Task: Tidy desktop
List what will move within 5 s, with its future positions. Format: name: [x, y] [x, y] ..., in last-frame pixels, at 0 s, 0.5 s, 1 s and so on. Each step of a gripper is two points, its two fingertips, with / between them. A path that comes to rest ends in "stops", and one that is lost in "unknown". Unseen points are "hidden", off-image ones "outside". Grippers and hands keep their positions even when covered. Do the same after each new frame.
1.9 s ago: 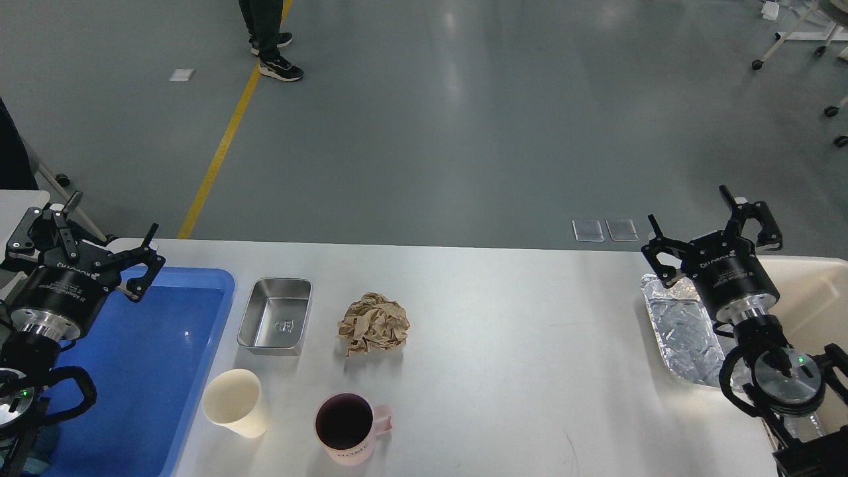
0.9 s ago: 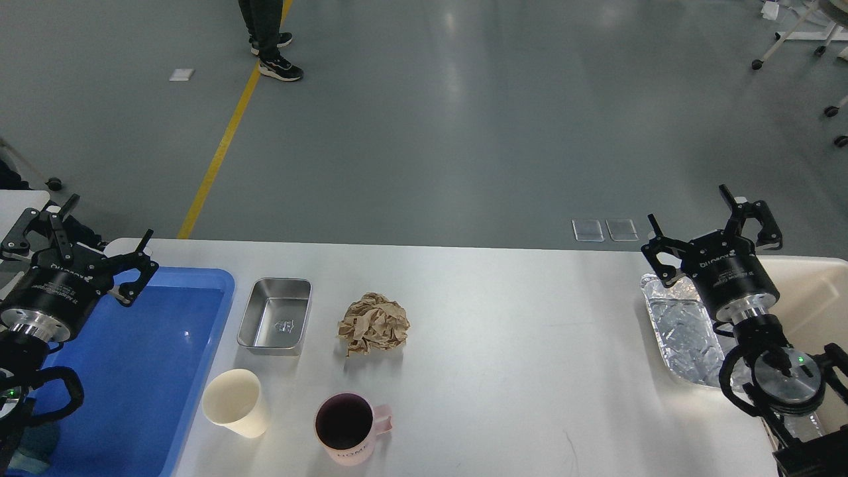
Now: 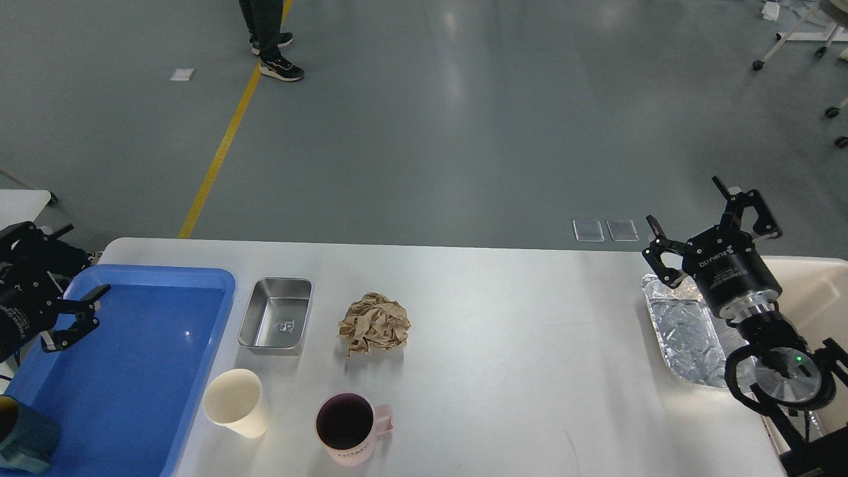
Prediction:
robot's left gripper: [71, 230]/[104, 285] [72, 231]/[59, 286] [79, 223]/[45, 270] [106, 312]/[59, 349] [144, 353]/[97, 384] [197, 306]/[156, 333] [320, 333]/[276, 334] [342, 372]/[294, 363] [353, 396]/[310, 379] [348, 412]/[318, 396] [333, 415]/[324, 409]
robot's right gripper: [711, 172]/[651, 208] [705, 177]/[648, 216] [712, 178]/[656, 218] [711, 179]/[656, 219] [713, 181]/[658, 221] [706, 183]/[652, 223] [709, 185]/[655, 225] [709, 188]/[656, 229] [714, 185]/[660, 226] [717, 183]/[663, 224] [722, 182]/[667, 222]

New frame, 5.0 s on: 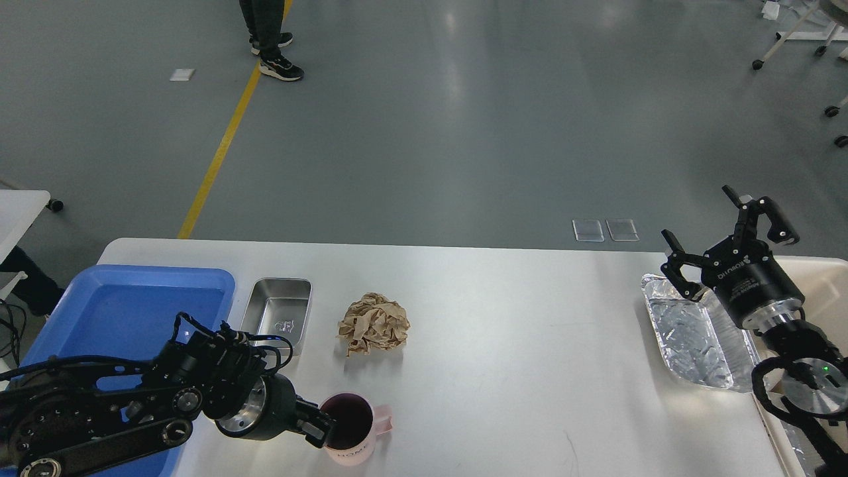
pink mug: [351, 429] [344, 448] [351, 389] [354, 299] [211, 265] [133, 324] [100, 390] [105, 425] stops
robot's left gripper: [335, 415]/[323, 408] [317, 430]/[317, 430] [336, 367]/[336, 367] [320, 271]/[320, 271] [203, 234]/[203, 234] [60, 302]/[60, 302] [50, 393]/[50, 393] [62, 412]/[62, 412] [61, 424]/[60, 424] [98, 416]/[38, 421] [137, 357]/[78, 361]

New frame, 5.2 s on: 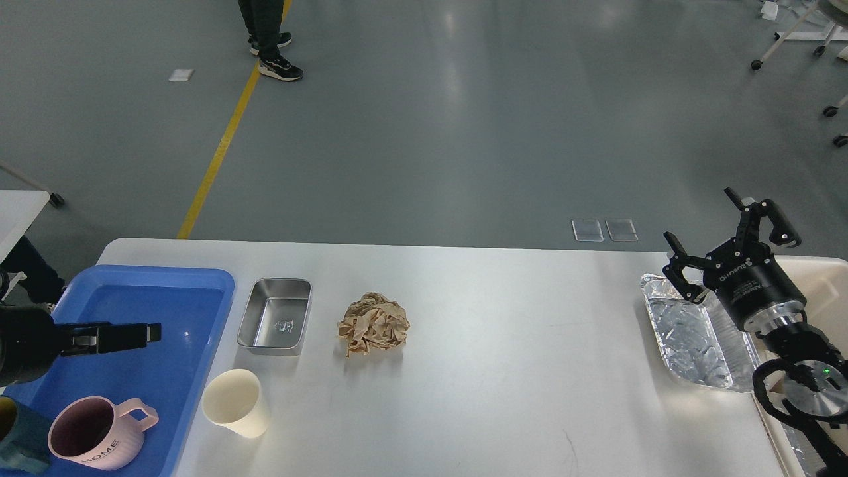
robot's left gripper: [160, 322]/[105, 324] [173, 283]/[121, 284] [220, 269]/[177, 268] [214, 263]/[169, 264] [181, 256]/[133, 263] [180, 247]/[134, 258] [196, 274]/[154, 290] [224, 293]/[182, 309] [264, 302]/[225, 313] [254, 305]/[218, 313] [257, 307]/[225, 315]

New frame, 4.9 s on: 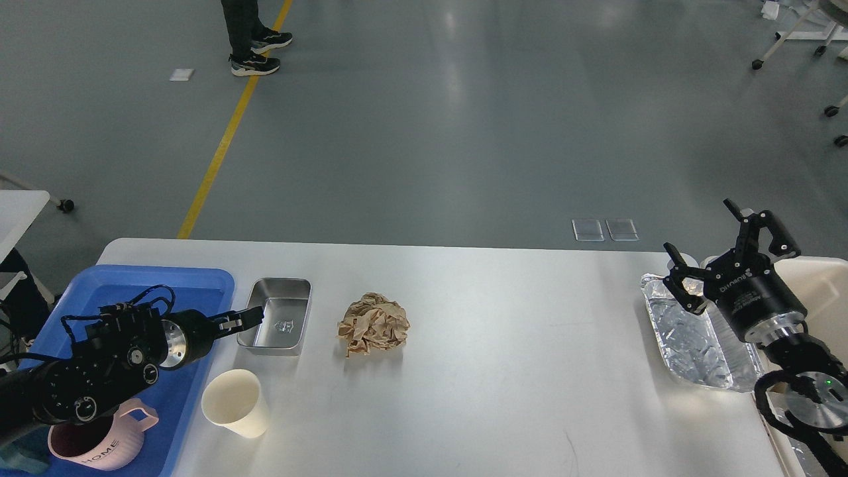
small steel tray: [276, 315] [276, 315] [276, 315] [281, 295] [264, 267] [161, 252] [77, 262] [81, 289] [136, 310] [141, 318] [147, 322]
robot's left gripper: [258, 306]/[226, 314] [252, 312]/[223, 318] [249, 317]/[245, 318] [253, 309]/[253, 309] [234, 272]/[234, 272] [131, 259]/[131, 259] [34, 275]/[34, 275] [46, 308]/[45, 308] [104, 324]/[103, 325] [126, 323]/[87, 345] [114, 302]/[68, 333]

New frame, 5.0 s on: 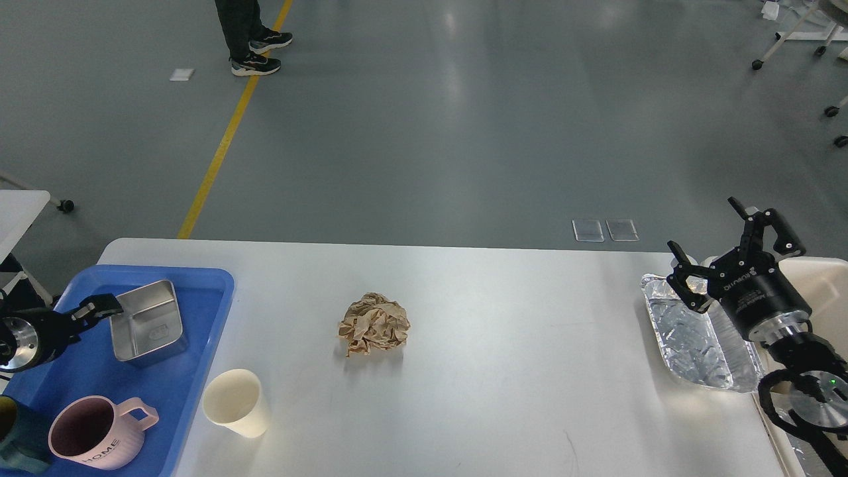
robot's left gripper: [115, 304]/[69, 335] [122, 214]/[91, 251] [163, 148]/[152, 195] [184, 145]/[188, 200] [217, 188]/[203, 233] [184, 130]/[213, 183] [190, 143]/[234, 186] [198, 184]/[249, 218] [160, 193]/[215, 224] [151, 194]/[207, 225] [147, 198]/[203, 229]
robot's right gripper: [727, 193]/[672, 233] [726, 193]/[671, 232] [731, 190]/[676, 231] [737, 189]/[683, 231] [740, 186]/[686, 229] [739, 186]/[685, 229] [770, 176]/[720, 225] [767, 165]/[781, 208] [788, 203]/[844, 213] [795, 273]/outside [751, 305]/[810, 283]

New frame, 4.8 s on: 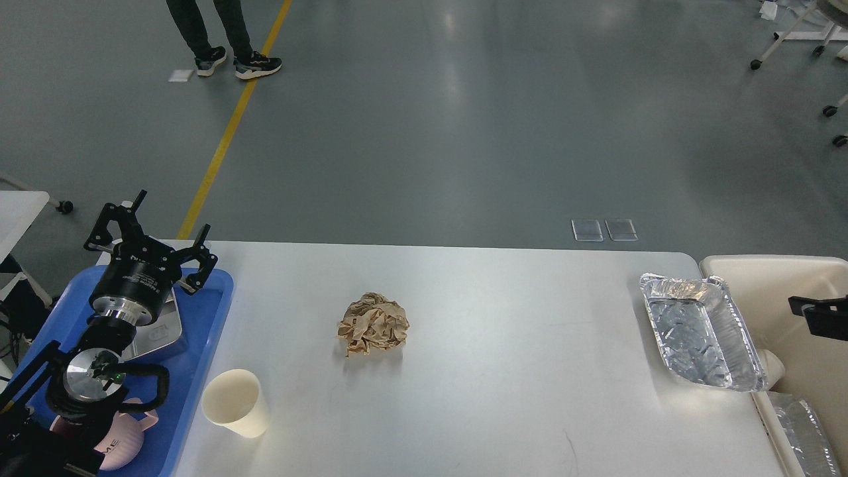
aluminium foil tray: [701, 333] [701, 333] [701, 333] [701, 333] [701, 333] [701, 333] [701, 332] [693, 321] [688, 311] [717, 310] [759, 311]
robot's left gripper: [149, 195]/[205, 226] [142, 204]/[198, 234] [142, 204]/[198, 234] [146, 208]/[202, 239] [143, 212]/[198, 243] [145, 215]/[199, 246] stops
robot's right gripper: [779, 299]/[842, 274] [735, 318]/[792, 303] [765, 334]/[817, 363] [721, 347]/[751, 393] [704, 365]/[720, 416] [709, 352]/[719, 391] [704, 355]/[712, 389] [693, 370]/[693, 370] [686, 372]/[686, 372] [733, 353]/[733, 353] outside

